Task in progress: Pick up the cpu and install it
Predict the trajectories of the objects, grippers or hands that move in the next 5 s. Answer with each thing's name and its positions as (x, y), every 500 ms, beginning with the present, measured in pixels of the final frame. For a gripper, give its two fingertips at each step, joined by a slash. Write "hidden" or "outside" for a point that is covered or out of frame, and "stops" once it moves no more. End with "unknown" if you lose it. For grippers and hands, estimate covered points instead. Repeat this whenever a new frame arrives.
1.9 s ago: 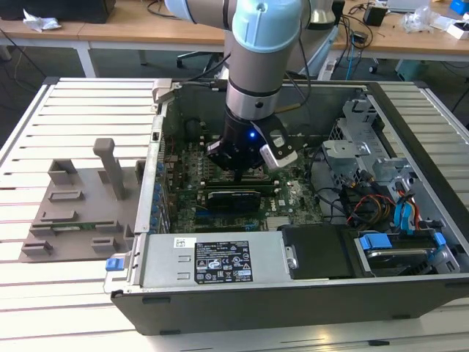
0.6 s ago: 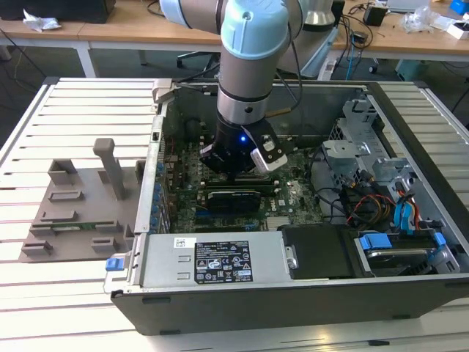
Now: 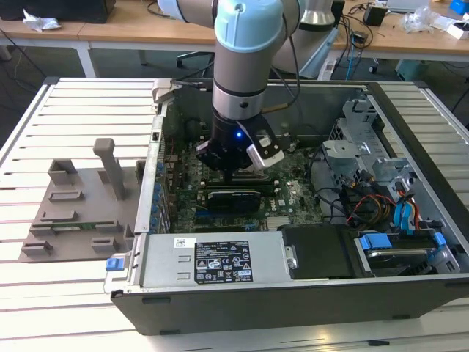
gripper: (227, 181)/(227, 181) (228, 172)/(228, 172) (228, 166)/(228, 166) (229, 163)/(229, 163) (236, 165)/(235, 165) (235, 168)/(235, 168) (233, 170)/(233, 170) (232, 171)/(232, 171) (231, 174)/(231, 174) (230, 176)/(230, 176) (223, 179)/(223, 179)

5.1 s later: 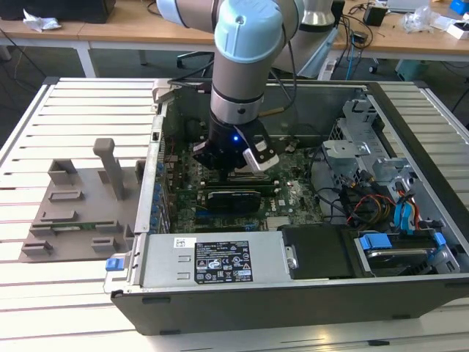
gripper: (223, 179)/(223, 179) (223, 178)/(223, 178) (223, 178)/(222, 178) (223, 177)/(223, 177) (226, 174)/(226, 174) (228, 174)/(228, 174) (230, 177)/(230, 177) (231, 180)/(231, 180) (232, 180)/(232, 180) (234, 176)/(233, 176) (235, 171)/(234, 171)

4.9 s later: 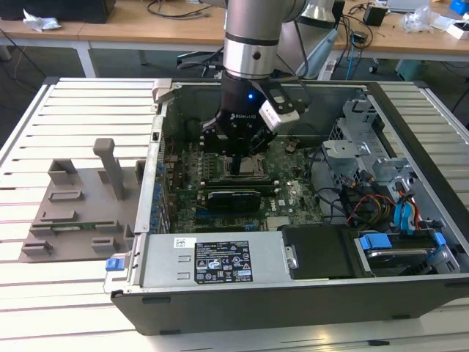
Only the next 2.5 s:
gripper: (234, 173)/(234, 173) (235, 167)/(234, 167) (234, 159)/(233, 159) (240, 157)/(240, 157) (243, 153)/(242, 153) (245, 150)/(244, 150)

